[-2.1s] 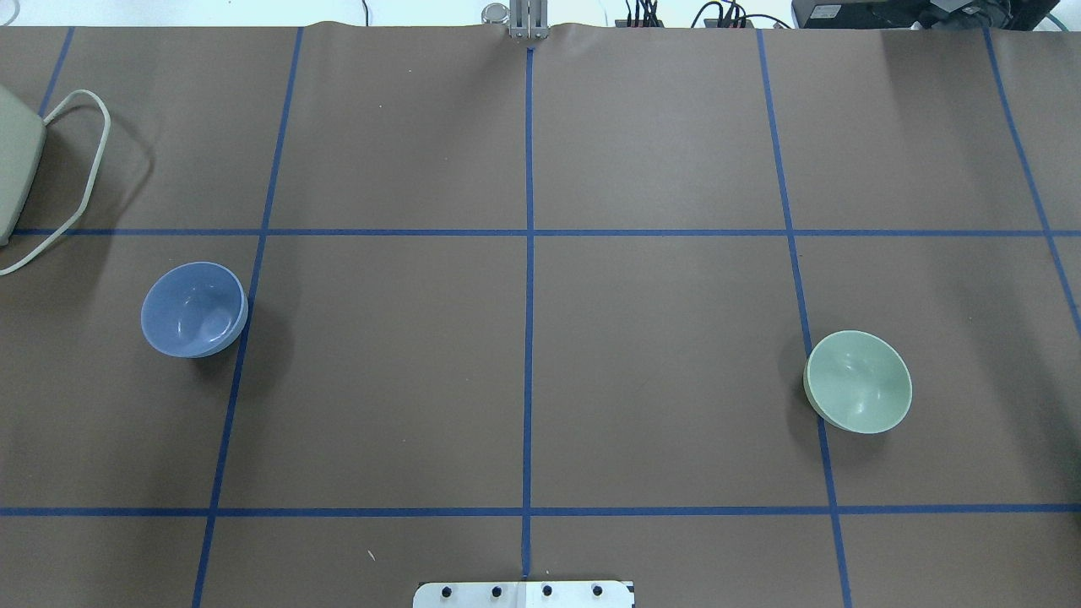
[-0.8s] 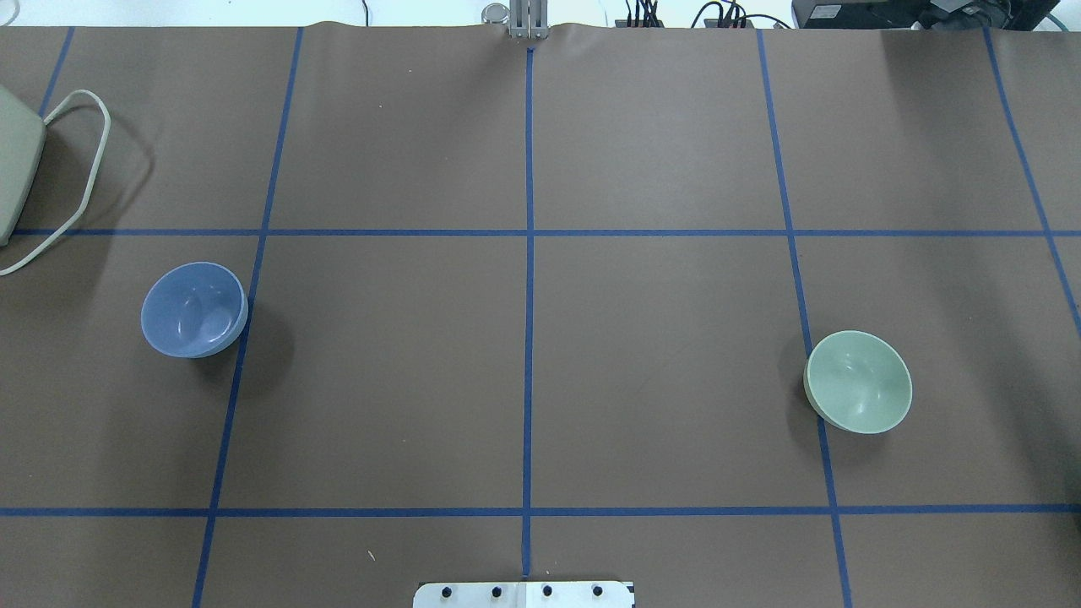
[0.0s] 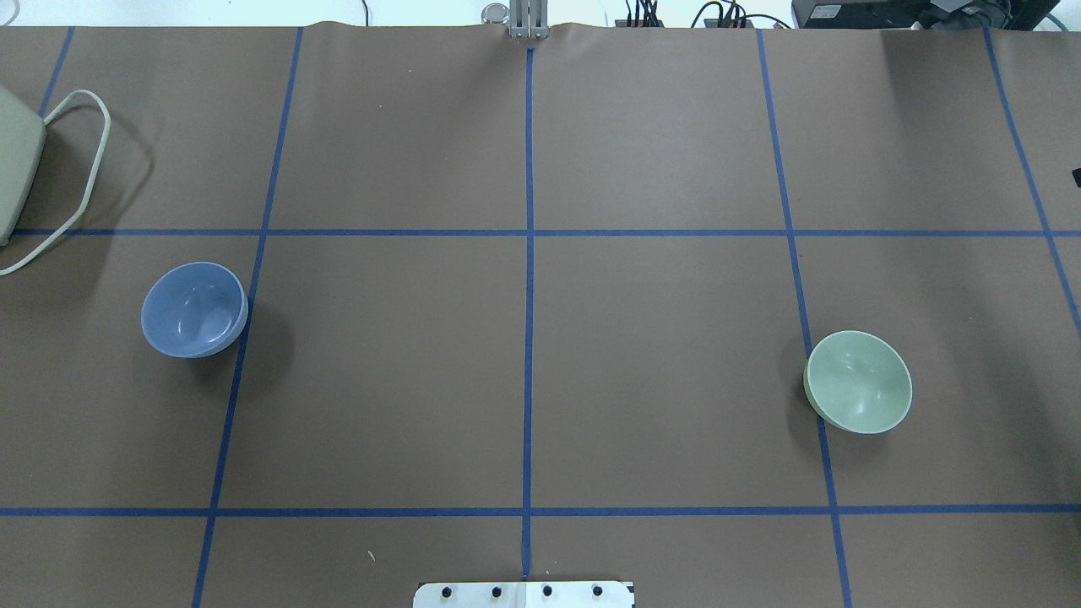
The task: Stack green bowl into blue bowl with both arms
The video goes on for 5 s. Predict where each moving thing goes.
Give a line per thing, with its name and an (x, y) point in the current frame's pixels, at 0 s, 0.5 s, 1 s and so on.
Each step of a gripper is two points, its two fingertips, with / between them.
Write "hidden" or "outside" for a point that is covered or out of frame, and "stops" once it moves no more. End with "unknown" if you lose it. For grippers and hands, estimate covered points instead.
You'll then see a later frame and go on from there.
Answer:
blue bowl: (194, 311) (194, 311) (195, 311) (204, 309) (288, 292) (430, 292) (527, 318) stops
robot's left gripper: outside (54, 231)/(111, 246) (131, 288)/(180, 303) (167, 301)/(173, 303) (224, 270)/(227, 271) (408, 293)/(410, 293) (486, 318)/(488, 318) (488, 321)/(491, 321) (446, 291)/(500, 297) (255, 200)/(320, 219) outside/(49, 171)
robot's right gripper: (1078, 178)/outside (972, 201)/(1038, 186) (964, 205)/(1030, 191) (965, 205)/(1030, 191) (964, 205)/(1030, 190) (962, 204)/(1028, 190) (962, 204)/(1027, 189) (962, 204)/(1028, 190) (959, 203)/(1024, 190) (928, 241)/(990, 230) (905, 331)/(964, 313)

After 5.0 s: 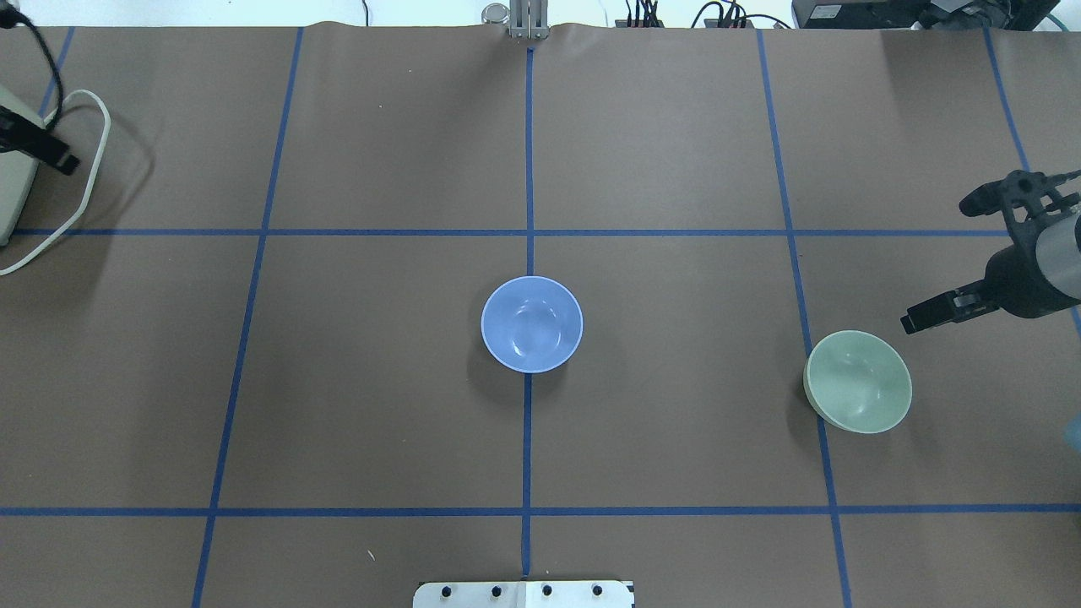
green bowl: (858, 382) (858, 382) (858, 382) (857, 381) (820, 357) (696, 293) (552, 298) (529, 309) (529, 321) stops
robot's left gripper: (12, 141)/(74, 171) outside outside outside outside outside outside stops
robot's right gripper: (907, 324)/(966, 307) (892, 368)/(950, 347) (883, 382)/(933, 361) (881, 373)/(898, 365) (871, 349)/(874, 348) (728, 286)/(731, 286) (590, 305)/(594, 305) (569, 329)/(573, 330) (576, 333)/(579, 333) (567, 326)/(585, 329) (558, 273)/(621, 284)

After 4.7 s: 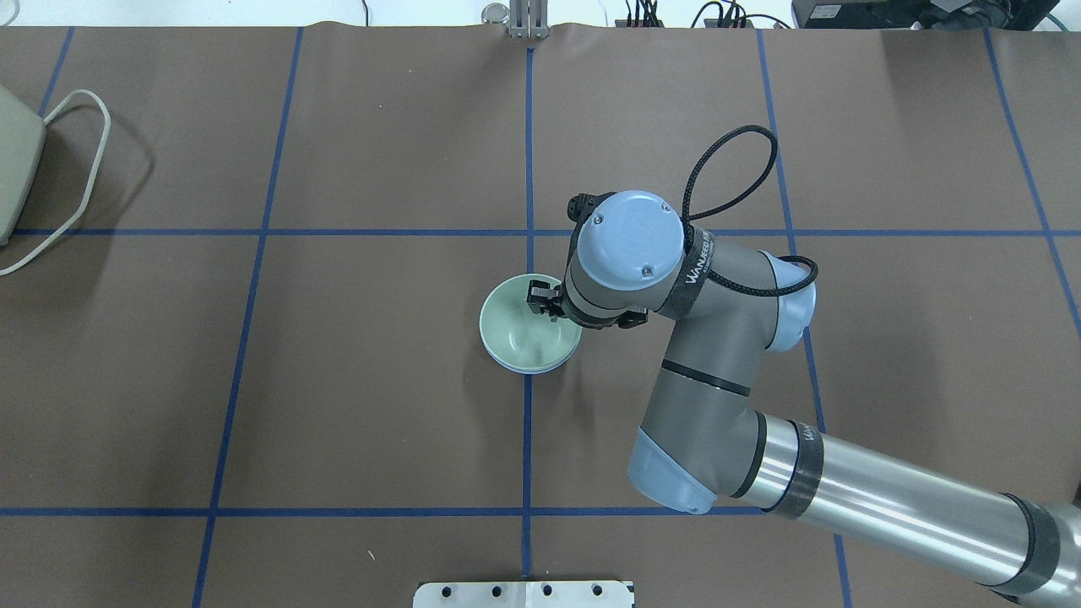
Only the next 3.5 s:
robot's right gripper: (559, 315)/(595, 321) (587, 227)/(653, 238) (772, 139)/(838, 137) (988, 172)/(1055, 161) outside outside outside outside

